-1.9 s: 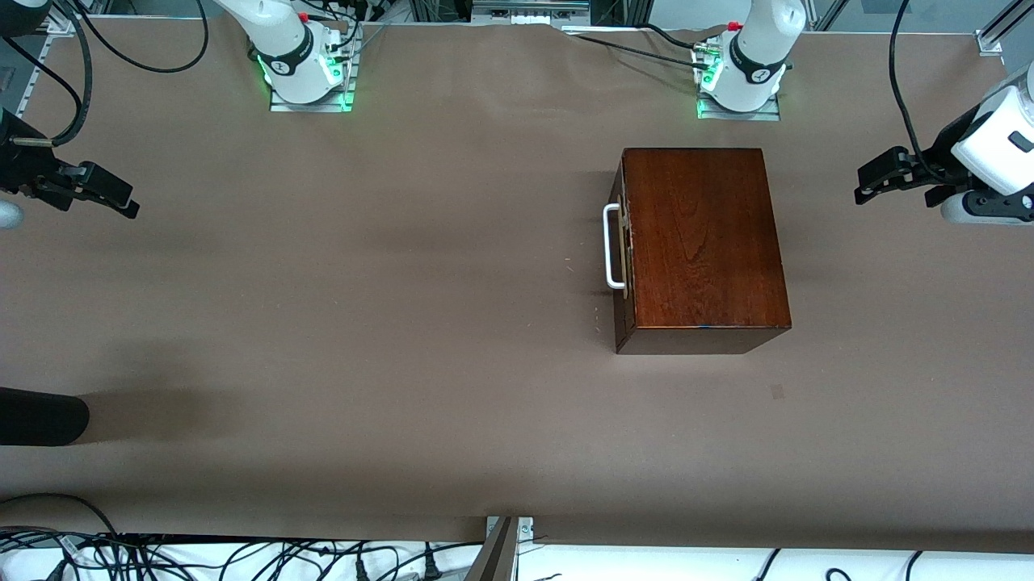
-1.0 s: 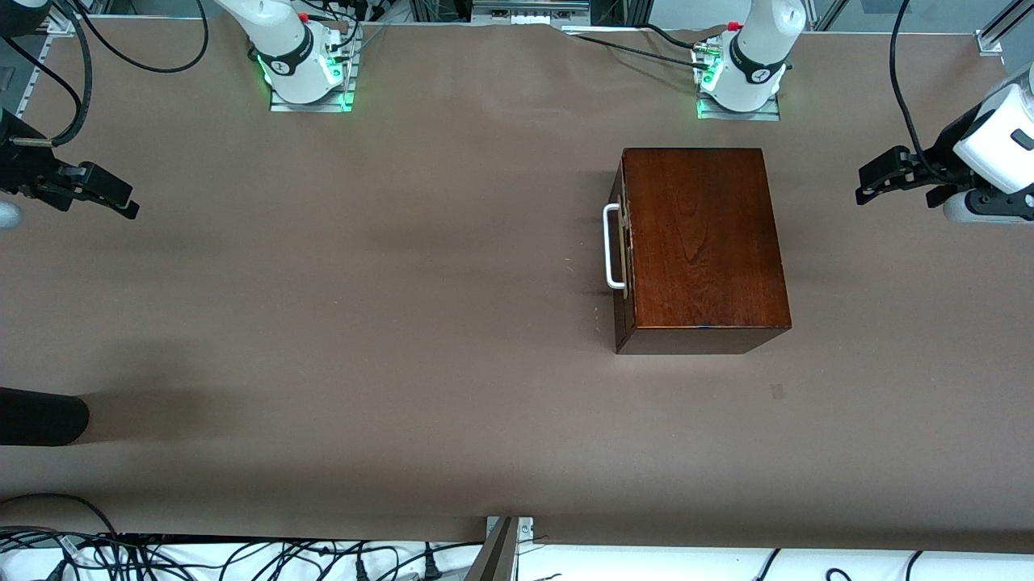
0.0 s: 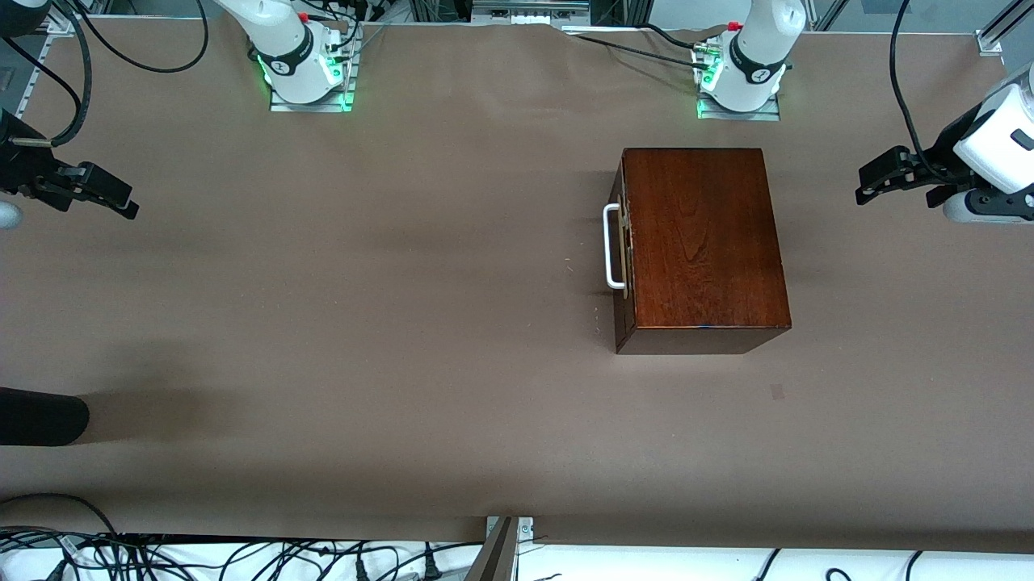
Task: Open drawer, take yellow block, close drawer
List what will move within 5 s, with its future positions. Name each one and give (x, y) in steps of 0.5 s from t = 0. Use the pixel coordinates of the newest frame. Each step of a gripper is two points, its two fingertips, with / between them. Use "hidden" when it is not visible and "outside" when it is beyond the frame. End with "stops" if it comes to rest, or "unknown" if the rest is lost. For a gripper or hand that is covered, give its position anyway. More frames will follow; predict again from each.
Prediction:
robot's left gripper: (861, 197)/(927, 199) (861, 197)/(927, 199) (861, 197)/(927, 199) (861, 197)/(927, 199) (861, 197)/(927, 199) (861, 197)/(927, 199) (861, 197)/(927, 199) (841, 196)/(907, 200) (728, 189)/(792, 191) (606, 181)/(663, 179) (549, 213)/(599, 211)

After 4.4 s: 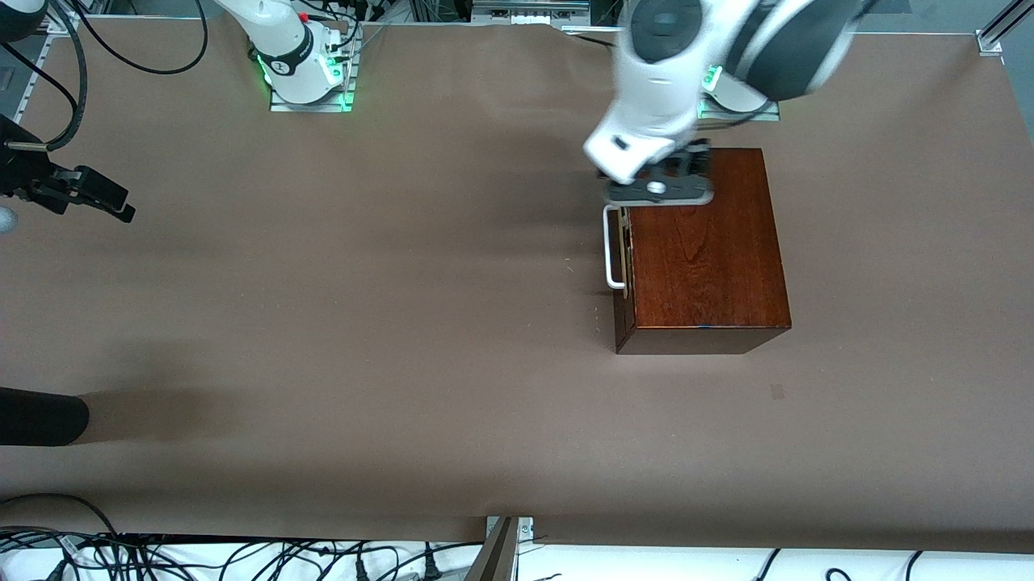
wooden drawer with white handle: (695, 249) (695, 249) (695, 249) (695, 249) (695, 249) (693, 249) (691, 249) (665, 249) (645, 249) (633, 249) (624, 249)
yellow block: hidden hidden hidden hidden hidden hidden hidden (640, 247) (627, 246) (616, 245) (608, 245)
robot's left gripper: (622, 182)/(681, 179) (550, 209)/(600, 206) (560, 230)/(606, 231) (566, 244)/(611, 246) (568, 248)/(612, 250) (566, 250)/(610, 250) (560, 250)/(605, 248) (537, 248)/(581, 246) (519, 246)/(563, 243) (502, 239)/(545, 236) (496, 240)/(539, 236)

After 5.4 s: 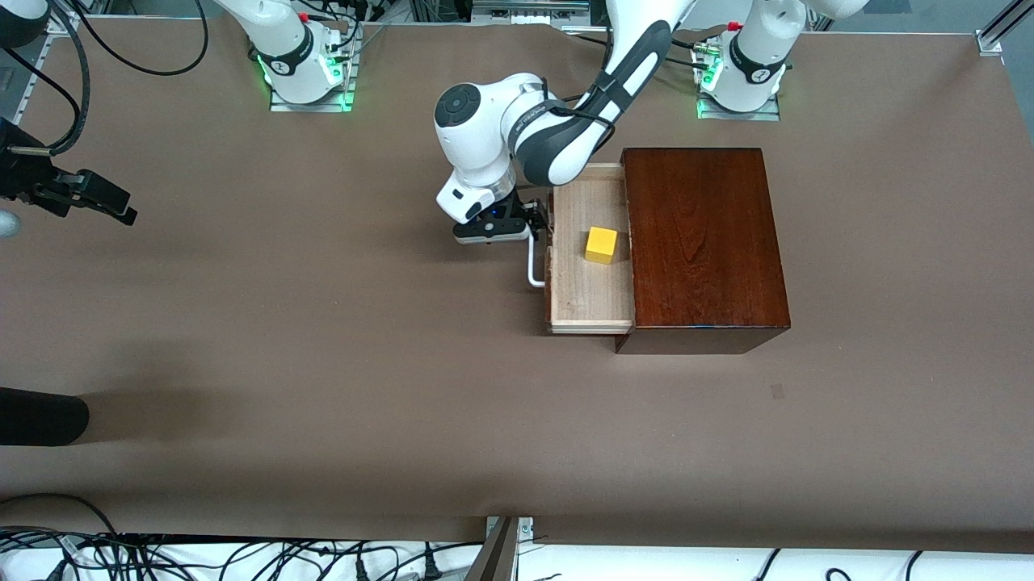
robot's left gripper: (489, 239)/(532, 236) (481, 239)/(524, 236) (471, 235)/(515, 233) (477, 224)/(522, 220) (545, 233)/(598, 217) (653, 215)/(716, 202) (831, 203)/(900, 200) (861, 197)/(929, 196) (874, 209)/(942, 206) (891, 225)/(958, 222) (890, 241)/(956, 237)
robot's right gripper: (70, 211)/(131, 219) (72, 212)/(133, 220) (65, 212)/(127, 220) (66, 208)/(128, 216) (71, 208)/(132, 217) (144, 210)/(207, 209) (273, 206)/(332, 191) (391, 215)/(444, 189) (483, 217)/(529, 185) (538, 223)/(577, 188) (559, 232)/(589, 194)

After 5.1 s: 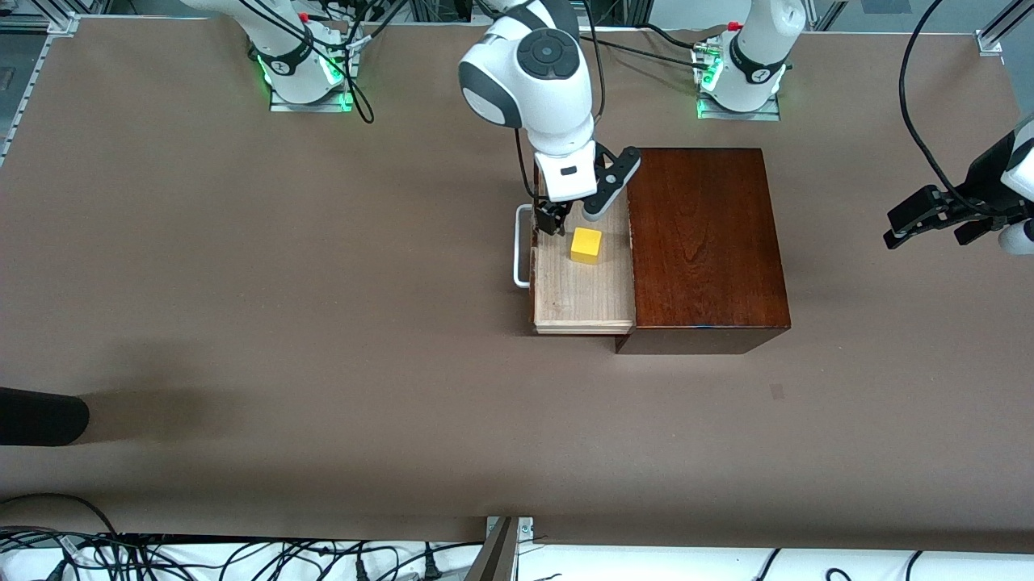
yellow block: (586, 245) (586, 245) (586, 245) (586, 245) (587, 247) (587, 251) (584, 247) (550, 254) (460, 284) (360, 305) (284, 307)
robot's right gripper: (560, 232)/(589, 196) (566, 244)/(591, 208) (565, 258)/(589, 223) (569, 263)/(592, 228) (572, 265)/(593, 231) (577, 264)/(590, 243) (570, 259)/(583, 238) (551, 256)/(568, 235) (434, 292)/(462, 272) (331, 313)/(363, 300) (266, 303)/(296, 297)

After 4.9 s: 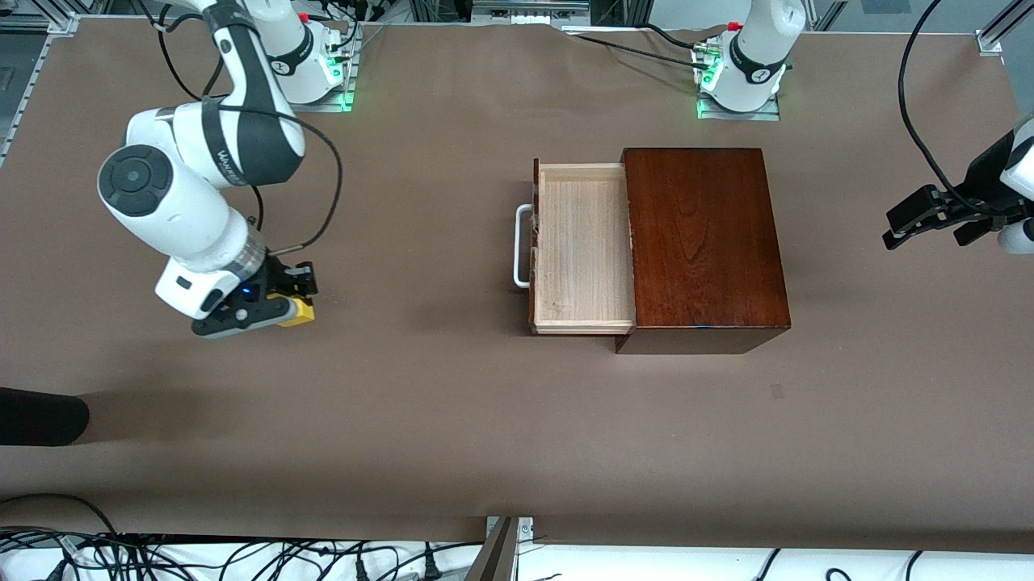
yellow block: (294, 310) (256, 297) (238, 295) (247, 293) (253, 297) (255, 298) (257, 299) (262, 301) stops
robot's left gripper: (889, 242)/(956, 238) (889, 242)/(956, 238) (889, 242)/(956, 238) (889, 242)/(956, 238) (883, 241)/(950, 238) (886, 241)/(953, 238) (890, 244)/(957, 240) (881, 257)/(945, 252) (861, 259)/(925, 256) (855, 250)/(919, 247) (788, 240)/(852, 240)
robot's right gripper: (276, 310)/(307, 302) (239, 297)/(268, 293) (226, 293)/(253, 293) (236, 292)/(261, 293) (242, 296)/(266, 297) (247, 296)/(270, 298) (247, 298)/(270, 299) (240, 304)/(280, 306) (239, 318)/(281, 315) (228, 319)/(275, 318) (208, 304)/(260, 302)

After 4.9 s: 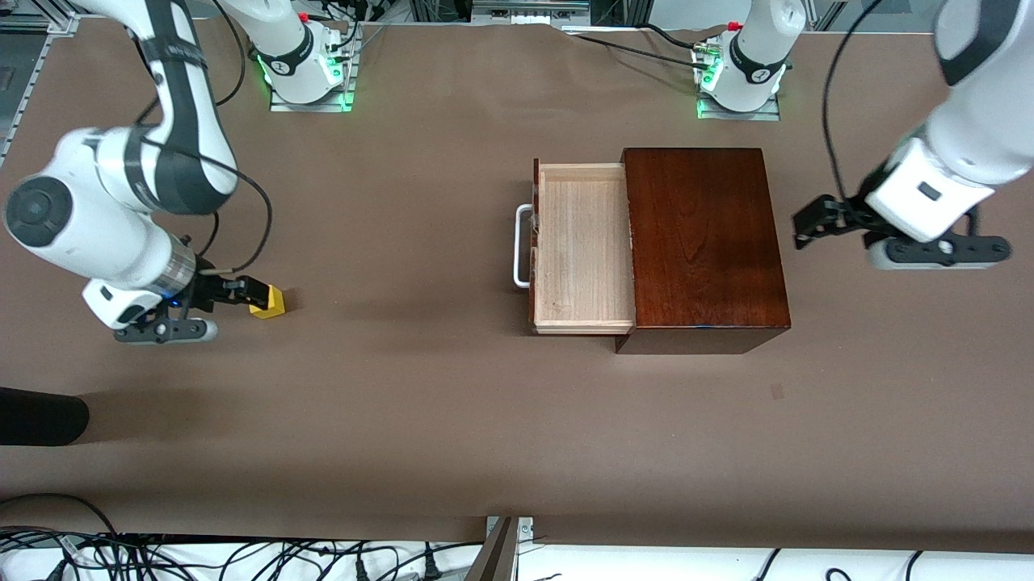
wooden drawer with white handle: (604, 249) (604, 249) (604, 249) (604, 249) (604, 249) (608, 249) (613, 250) (637, 250) (667, 250) (684, 250) (690, 249)
robot's left gripper: (799, 242)/(863, 242) (665, 232)/(723, 222) (563, 230)/(612, 207) (478, 229)/(516, 199) (457, 233)/(477, 214) (483, 244)/(484, 244) (507, 260)/(507, 260) (539, 261)/(539, 260) (558, 261)/(558, 261) (602, 274)/(602, 273) (594, 263)/(598, 260)
robot's right gripper: (212, 307)/(263, 305) (156, 260)/(213, 257) (108, 219)/(171, 218) (104, 213)/(167, 215) (92, 211)/(155, 215) (93, 211)/(155, 215) (92, 211)/(153, 215) stops

